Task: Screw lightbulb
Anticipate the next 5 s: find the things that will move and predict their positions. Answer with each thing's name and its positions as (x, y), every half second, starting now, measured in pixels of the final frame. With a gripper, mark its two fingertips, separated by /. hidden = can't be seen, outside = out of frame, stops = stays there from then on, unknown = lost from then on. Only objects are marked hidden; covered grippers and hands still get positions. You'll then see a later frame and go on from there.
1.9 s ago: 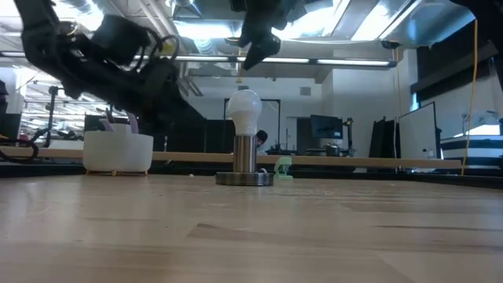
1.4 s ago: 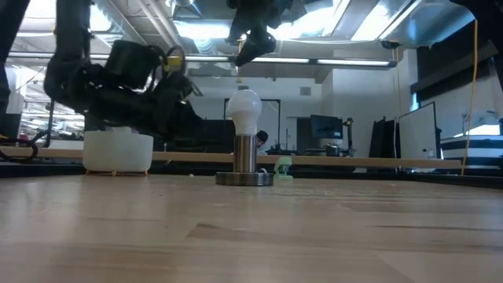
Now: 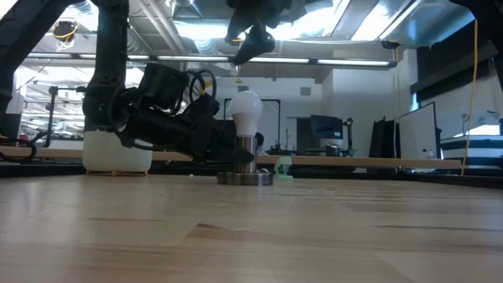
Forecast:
white light bulb: (246, 112) (261, 108) (267, 106) stops
metal lamp base with socket: (245, 164) (260, 164) (267, 164) stops
robot's left gripper: (252, 159)/(255, 155) (268, 159)/(269, 157) (275, 157)/(276, 155) (276, 157)/(277, 154) (276, 158)/(277, 155) stops
robot's right gripper: (228, 42)/(235, 65) (250, 60)/(257, 79) (266, 60)/(267, 78) (260, 54)/(257, 73) (260, 80)/(256, 95) (268, 101)/(263, 112) (266, 102)/(261, 112) (264, 102)/(262, 111) (260, 101)/(270, 112) (252, 100)/(275, 112) (248, 100)/(275, 112)

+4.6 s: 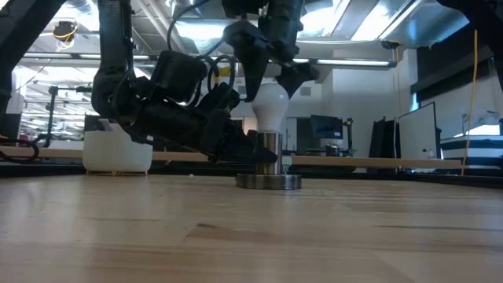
robot's right gripper: (250, 100)/(276, 112) (249, 99)/(276, 111) (252, 63)/(261, 81) (285, 90)/(266, 97) (277, 104)/(257, 109) (272, 114)/(258, 118) (268, 112)/(268, 120) (256, 114)/(276, 127) (264, 112)/(281, 124) (280, 84)/(278, 96) (288, 90)/(271, 98)

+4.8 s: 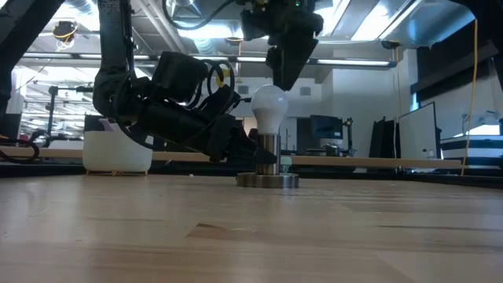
robot's right gripper: (287, 92)/(277, 99) (274, 85)/(255, 93) (275, 107)/(256, 112) (282, 118)/(265, 121) (274, 115)/(271, 121) (265, 113)/(281, 122) (269, 114)/(287, 122) (275, 103)/(280, 116) (288, 106)/(263, 113) (284, 113)/(257, 117) (280, 113)/(261, 117)

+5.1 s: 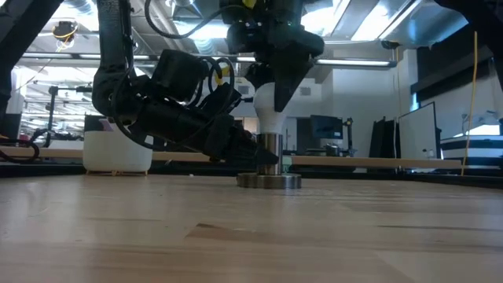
robot's right gripper: (279, 112)/(262, 117) (265, 108)/(272, 118) (250, 107)/(276, 119) (249, 85)/(268, 106) (279, 100)/(262, 109) (284, 121)/(264, 124) (279, 118)/(269, 124) (262, 113)/(276, 124) (252, 107)/(274, 121) (271, 80)/(271, 99) (270, 89)/(263, 99)

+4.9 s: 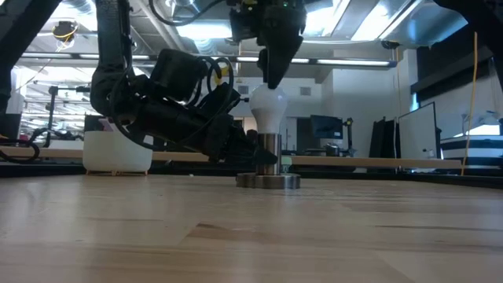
robot's right gripper: (272, 90)/(266, 100) (270, 91)/(257, 104) (275, 111)/(259, 119) (272, 111)/(262, 118) (260, 109)/(267, 119) (249, 106)/(275, 119) (255, 92)/(282, 108) (265, 87)/(257, 100) (274, 102)/(260, 115) (272, 106)/(264, 114) (268, 115)/(271, 122)

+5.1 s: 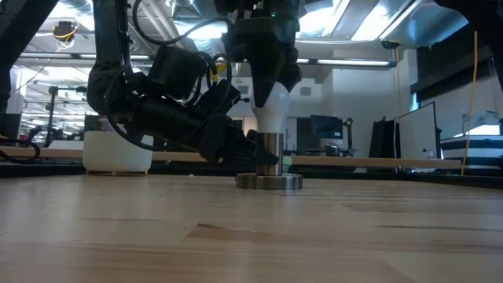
robot's right gripper: (263, 115)/(273, 123) (256, 118)/(281, 124) (259, 104)/(283, 113) (258, 105)/(282, 114) (269, 81)/(269, 100) (293, 126)/(263, 125) (286, 126)/(266, 125) (279, 123)/(273, 127) (266, 122)/(285, 128) (270, 111)/(295, 123) (296, 90)/(274, 102)

